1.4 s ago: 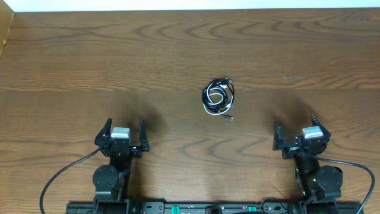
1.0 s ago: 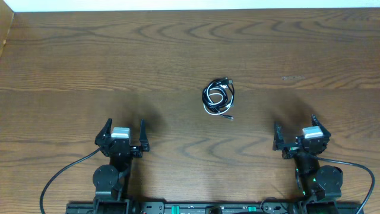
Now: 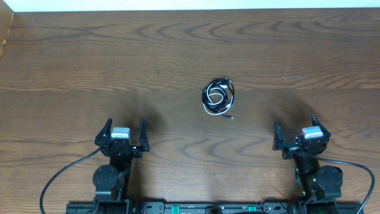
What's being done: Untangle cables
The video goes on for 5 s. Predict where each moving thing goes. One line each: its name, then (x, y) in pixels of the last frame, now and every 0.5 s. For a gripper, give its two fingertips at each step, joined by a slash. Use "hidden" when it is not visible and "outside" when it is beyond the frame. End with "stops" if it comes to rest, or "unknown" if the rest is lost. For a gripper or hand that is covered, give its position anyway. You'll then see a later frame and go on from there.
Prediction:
white cable: (218, 100) (218, 100) (218, 100) (218, 100) (218, 100) (218, 100) (218, 100) (218, 100) (218, 100) (220, 102) (230, 119)
long black cable: (218, 96) (218, 96) (218, 96) (218, 96) (218, 96) (218, 96) (218, 96) (218, 96) (218, 96) (220, 99) (233, 118)
short black cable: (219, 97) (219, 97) (219, 97) (219, 97) (219, 97) (219, 97) (219, 97) (219, 97) (219, 97) (221, 100) (232, 119)
robot's left gripper: (113, 120)/(143, 122) (112, 120)/(142, 122) (113, 121)/(143, 122) (115, 114)/(144, 114) (120, 120)/(147, 116) (123, 114)/(149, 107) (125, 80)/(152, 73) (164, 84)/(190, 82) (190, 98)/(208, 96) (207, 104)/(211, 104) (219, 113)/(220, 113)
robot's right gripper: (276, 122)/(310, 117) (276, 122)/(310, 117) (277, 121)/(311, 116) (279, 120)/(312, 118) (276, 103)/(308, 101) (269, 91)/(300, 88) (267, 93)/(297, 92) (268, 87)/(297, 88) (269, 86)/(296, 88) (270, 87)/(293, 89) (242, 101)/(261, 99)

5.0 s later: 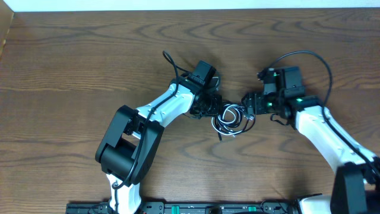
white cable: (230, 119) (226, 115) (221, 111) (216, 108) (221, 118) (221, 120) (220, 117) (219, 115) (221, 112) (224, 109) (220, 109)
long black cable: (233, 118) (226, 113) (219, 109) (213, 105) (217, 115) (217, 117) (215, 115) (212, 114) (215, 112) (219, 109) (215, 109)
short black cable: (232, 119) (227, 115) (222, 111) (217, 107) (221, 117) (221, 118) (220, 117) (218, 116) (220, 113) (223, 111) (220, 110)
robot's left gripper: (219, 113)/(220, 113) (219, 117)/(220, 117) (213, 116)/(214, 117) (184, 97)/(185, 97) (195, 102)/(196, 102) (199, 104)/(199, 104) (186, 104)/(189, 104) (179, 105)/(194, 106) (177, 103)/(192, 104) (177, 98)/(195, 99) (183, 93)/(202, 94)
robot's right gripper: (242, 101)/(261, 99) (233, 113)/(245, 108) (244, 114)/(244, 114) (274, 105)/(274, 105) (241, 91)/(254, 90) (232, 108)/(242, 106) (259, 104)/(259, 104) (246, 86)/(254, 87) (213, 107)/(223, 105) (220, 109)/(220, 109) (222, 94)/(222, 94)

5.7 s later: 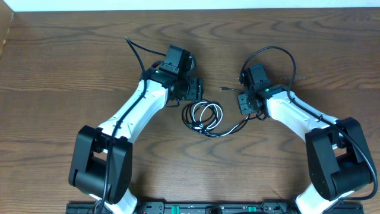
white cable: (216, 117) (216, 117) (217, 117) (218, 116) (222, 112) (227, 105) (235, 97) (235, 97) (235, 97) (232, 91) (237, 95)
long black cable: (210, 118) (210, 118) (210, 118) (209, 118) (210, 116) (214, 112) (221, 109) (222, 109) (222, 107) (220, 98) (232, 100)
short black cable: (214, 119) (214, 119) (214, 119) (215, 118) (217, 115) (222, 110) (228, 106) (228, 106) (229, 105) (226, 97) (236, 99)
robot's left gripper: (184, 92)/(203, 92) (187, 93)/(203, 102) (188, 93)/(202, 103) (186, 97)/(201, 107) (186, 99)/(201, 109) (185, 101)/(200, 110) (193, 91)/(208, 101) (198, 101)/(211, 108) (207, 101)/(208, 101) (207, 87)/(207, 87) (229, 86)/(229, 86)
robot's right gripper: (242, 104)/(255, 102) (242, 115)/(256, 116) (233, 126)/(247, 131) (233, 124)/(242, 130) (236, 127)/(236, 127) (255, 96)/(255, 96) (251, 98)/(254, 98) (250, 99)/(254, 99) (242, 97)/(250, 96) (225, 97)/(233, 94) (243, 97)/(243, 97)

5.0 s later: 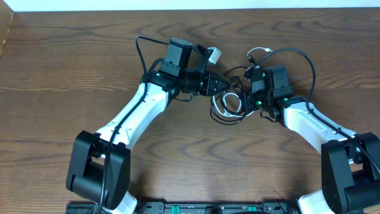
long black cable: (230, 99) (235, 104) (226, 105) (220, 105) (221, 106) (220, 107) (217, 108) (216, 114) stops
short black cable: (235, 99) (240, 102) (235, 104) (232, 105) (232, 105) (232, 107) (231, 110) stops
robot's left gripper: (229, 86)/(229, 86) (192, 80)/(192, 80) (195, 91)/(205, 89) (216, 94)/(226, 95) (224, 97)/(231, 99) (194, 84)/(195, 84) (183, 87)/(184, 87) (173, 98)/(187, 98) (191, 94)/(203, 93) (211, 104)/(223, 105) (214, 109)/(223, 110)
robot's right gripper: (241, 96)/(241, 96) (261, 102)/(261, 102) (230, 97)/(230, 97) (234, 99)/(234, 99) (234, 99)/(234, 99) (254, 108)/(257, 108) (253, 104)/(260, 104) (230, 98)/(239, 96) (250, 106)/(259, 107) (254, 108)/(263, 109) (254, 108)/(263, 109)

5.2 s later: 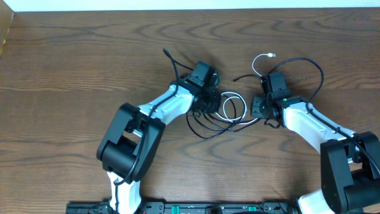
white cable: (240, 99) (223, 93) (223, 95) (223, 97) (223, 99) (230, 74) (233, 71) (234, 74) (234, 76) (227, 77) (224, 78)
long black cable: (217, 114) (218, 114) (218, 114) (218, 114) (219, 106) (228, 64) (226, 63) (221, 74) (217, 63) (204, 63) (196, 62)
short black cable: (232, 112) (232, 112) (232, 112) (231, 112) (233, 110) (239, 85) (239, 84) (236, 90) (234, 93) (227, 91) (224, 90)
robot's left gripper: (216, 107)/(217, 107) (175, 75)/(176, 75) (150, 88)/(162, 85) (151, 93)/(163, 90) (150, 94)/(163, 91) (150, 94)/(163, 91) (171, 66)/(184, 64) (191, 49)/(205, 50) (181, 32)/(182, 32) (186, 5)/(187, 5) (204, 31)/(205, 31)
robot's right gripper: (255, 108)/(264, 110) (258, 110)/(266, 111) (245, 102)/(256, 103) (238, 108)/(245, 108) (236, 90)/(236, 90) (243, 9)/(243, 9) (228, 25)/(228, 25) (218, 31)/(218, 31) (275, 27)/(275, 27) (250, 37)/(255, 36) (221, 43)/(230, 35)

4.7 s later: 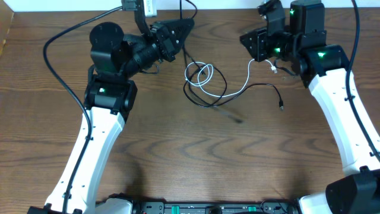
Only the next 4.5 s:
white cable: (224, 78) (224, 78) (225, 78) (226, 78) (228, 77) (232, 75) (239, 70) (242, 68) stops
long black cable: (199, 62) (194, 62) (213, 68) (222, 61) (232, 55) (251, 49) (284, 46) (304, 29) (353, 64) (347, 70)
short black cable: (224, 90) (224, 90) (226, 90) (227, 90) (228, 90) (235, 88) (250, 83) (256, 81) stops
robot's left gripper: (192, 21)/(192, 21) (213, 39)/(214, 39) (222, 47)/(223, 47) (225, 49)/(225, 49) (205, 62)/(213, 65) (180, 69)/(192, 70) (177, 71)/(189, 71) (177, 73)/(189, 73) stops
robot's right gripper: (240, 39)/(248, 36) (213, 35)/(223, 24) (200, 37)/(207, 23) (204, 25)/(204, 23) (229, 21)/(229, 21) outside outside outside outside outside

